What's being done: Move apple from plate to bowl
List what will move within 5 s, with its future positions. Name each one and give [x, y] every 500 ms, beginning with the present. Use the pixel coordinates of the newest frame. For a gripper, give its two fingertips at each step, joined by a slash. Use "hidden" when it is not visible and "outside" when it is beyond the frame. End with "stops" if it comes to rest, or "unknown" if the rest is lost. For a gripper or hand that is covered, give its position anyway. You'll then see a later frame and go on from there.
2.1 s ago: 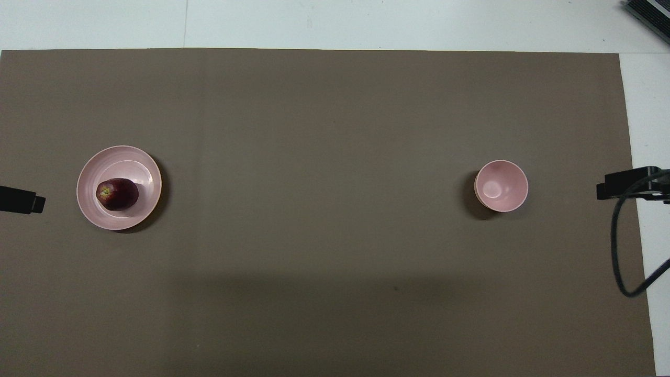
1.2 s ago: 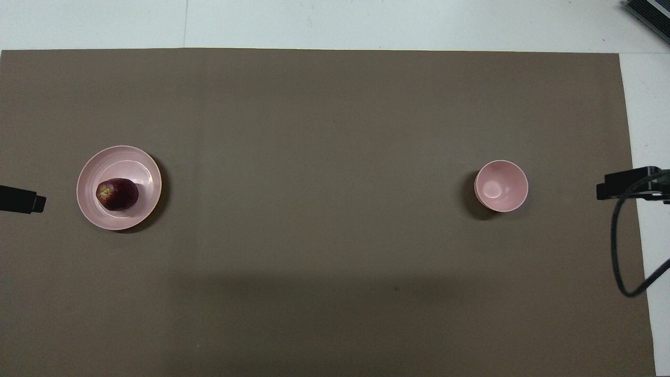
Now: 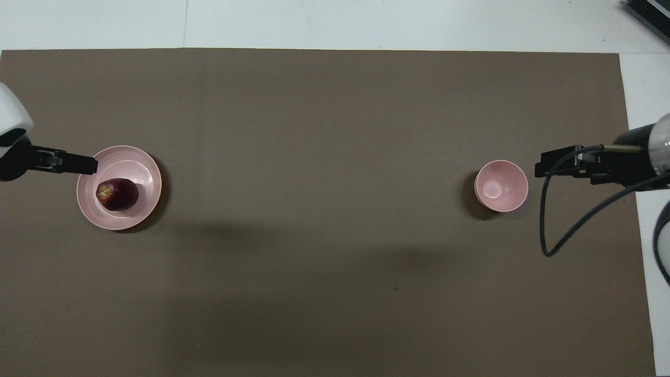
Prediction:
dark red apple: [117, 194] [117, 194] [117, 194] [116, 194] [113, 190] [106, 176] [127, 156] [191, 145] [263, 142] [290, 141] [297, 136]
robot's left gripper: [94, 165]/[43, 159] [125, 165]/[83, 161] [134, 177]/[95, 175] [133, 184]/[96, 182] [128, 184]/[103, 183] [118, 151]/[90, 148] [188, 126]/[166, 130] [254, 119]/[235, 127] [285, 124]/[267, 133] [300, 115]/[283, 125] [307, 116]/[289, 126]
robot's right gripper: [583, 177]/[531, 170] [529, 187]/[481, 175] [478, 207]/[435, 192] [427, 224]/[386, 208] [413, 225]/[376, 204] [379, 190]/[355, 148] [348, 163]/[344, 108] [317, 160]/[318, 109] [308, 164]/[308, 114] stops

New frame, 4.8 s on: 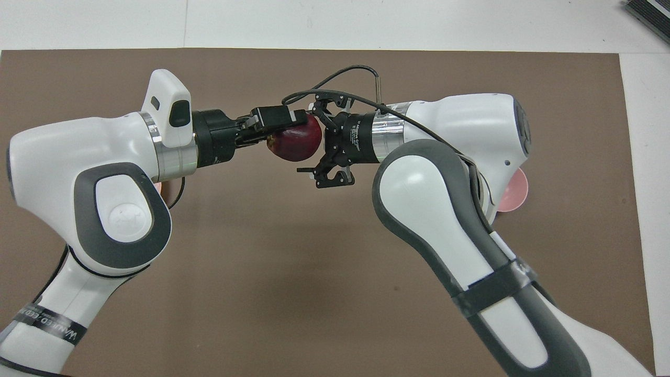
dark red apple: [294, 136] [300, 137] [303, 135] [303, 135] [303, 136] [301, 136] [304, 138] [313, 142] [316, 148] [314, 157] [314, 161]
robot's left gripper: [302, 113]/[285, 124] [311, 116]/[293, 126] [311, 112]/[294, 124] [311, 111]/[294, 123] [312, 112]/[294, 124] [314, 111]/[288, 129] [316, 112]/[286, 130] [327, 117]/[296, 135] [323, 127]/[292, 145] [321, 132]/[286, 148] [327, 150]/[296, 161]
robot's right gripper: [303, 168]/[302, 118] [307, 162]/[307, 112] [307, 159]/[307, 107] [302, 160]/[297, 107] [298, 159]/[293, 116] [298, 156]/[293, 115] [302, 158]/[296, 117] [316, 166]/[307, 125] [313, 176]/[302, 134] [312, 180]/[301, 138] [323, 180]/[311, 136]

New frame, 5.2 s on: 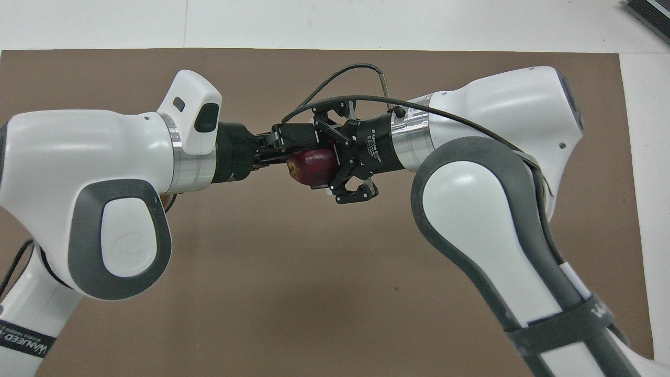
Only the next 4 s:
dark red apple: [314, 162] [329, 153] [393, 149] [457, 167] [506, 181] [507, 182] [501, 186] [498, 186] [495, 186]
robot's left gripper: [325, 157]/[298, 165] [328, 162]/[296, 171] [279, 173]/[232, 176] [190, 163]/[136, 160] [147, 165]/[92, 155] [98, 176]/[40, 168] [78, 180]/[15, 171] [71, 180]/[7, 171] [66, 183]/[3, 175]
robot's right gripper: [324, 177]/[314, 138] [327, 174]/[317, 136] [395, 170]/[381, 132] [502, 172]/[473, 156] [523, 176]/[492, 172] [515, 178]/[487, 175] [519, 184]/[489, 181] [526, 179]/[488, 176] [574, 165]/[527, 162]

